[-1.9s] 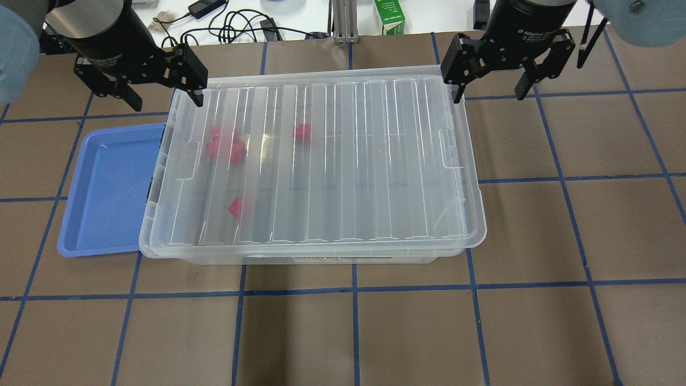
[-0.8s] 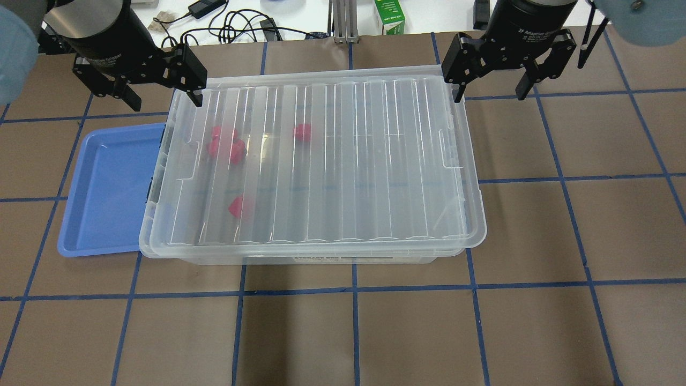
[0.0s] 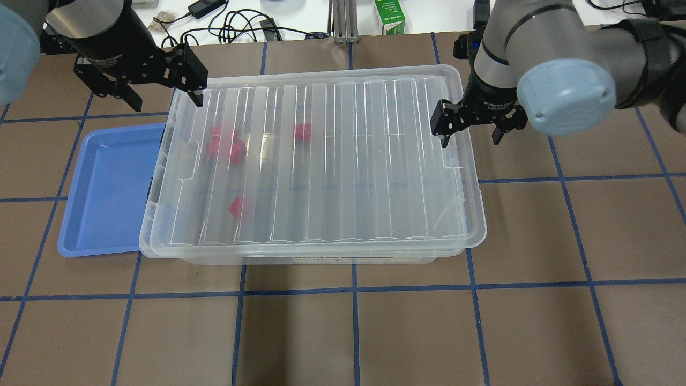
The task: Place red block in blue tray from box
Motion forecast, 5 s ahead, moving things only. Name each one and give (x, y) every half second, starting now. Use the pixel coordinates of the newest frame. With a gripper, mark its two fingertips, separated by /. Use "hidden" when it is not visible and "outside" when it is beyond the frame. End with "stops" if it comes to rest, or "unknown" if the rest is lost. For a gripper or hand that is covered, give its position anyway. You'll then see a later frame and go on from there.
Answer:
clear plastic box lid: (315, 158) (327, 157) (353, 155) (378, 153) (401, 153) (409, 153) stops
robot's left gripper: (143, 106)/(199, 102) (142, 106)/(198, 102) (142, 106)/(198, 102) (141, 105)/(197, 101) (140, 105)/(197, 101) (140, 105)/(197, 101) (140, 104)/(196, 100) (132, 110)/(190, 106) (167, 152)/(215, 145) (200, 177)/(242, 171) (206, 189)/(246, 179)
robot's right gripper: (446, 141)/(493, 139) (450, 152)/(496, 149) (489, 148)/(535, 146) (532, 143)/(579, 143) (544, 144)/(592, 145) (554, 145)/(603, 146) (552, 131)/(602, 131) (515, 87)/(571, 85) (457, 84)/(517, 82) (453, 88)/(514, 86) (453, 89)/(513, 86)

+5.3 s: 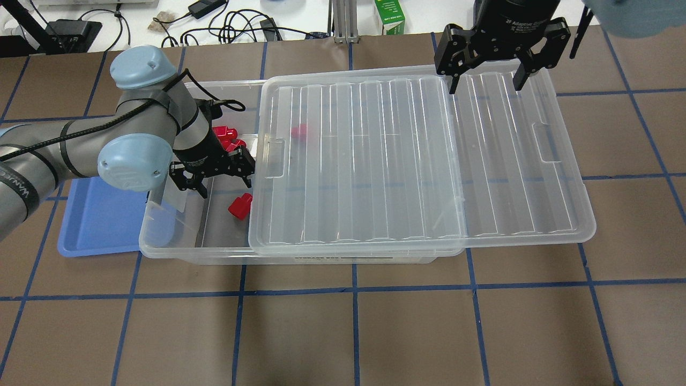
red block: (240, 206) (240, 206) (240, 206) (240, 207) (239, 207) (239, 208) (236, 201) (221, 182) (193, 152) (90, 147) (88, 163)
robot's left gripper: (208, 194)/(248, 184) (205, 205)/(244, 197) (211, 211)/(248, 205) (218, 207)/(253, 208) (219, 209)/(254, 213) (227, 213)/(250, 216) (231, 205)/(244, 207) (215, 186)/(228, 187) (170, 153)/(186, 154) (81, 156)/(98, 156) (93, 177)/(107, 176)
robot's right gripper: (453, 89)/(513, 86) (453, 87)/(513, 84) (452, 87)/(512, 84) (450, 87)/(510, 85) (453, 87)/(513, 85) (453, 89)/(513, 86) (452, 90)/(512, 86) (464, 83)/(525, 81) (537, 78)/(597, 77) (600, 96)/(654, 90) (589, 133)/(639, 126)

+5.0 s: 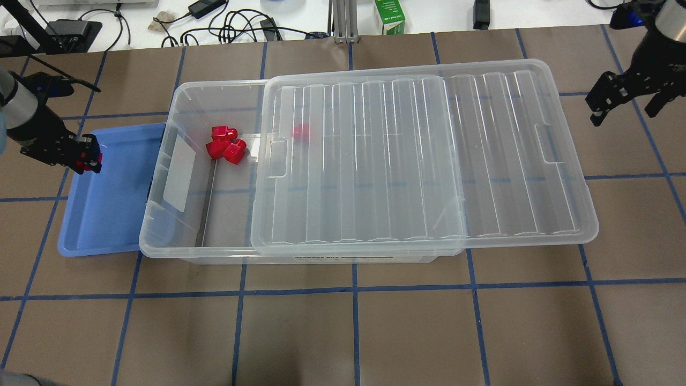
clear plastic box lid: (417, 154) (417, 154) (393, 155) (366, 156) (336, 157) (324, 158) stops
red block: (87, 162) (103, 179) (109, 184) (114, 188) stops
robot's left gripper: (92, 177)/(106, 175) (104, 189)/(117, 188) (73, 176)/(108, 172) (40, 132)/(88, 132) (107, 115)/(160, 121) (141, 130)/(195, 132) stops
robot's right gripper: (590, 132)/(639, 125) (580, 148)/(628, 141) (570, 150)/(616, 144) (532, 149)/(575, 141) (494, 148)/(538, 141) (482, 144)/(525, 137) (490, 114)/(537, 107) (464, 77)/(519, 70) (453, 76)/(509, 68) stops

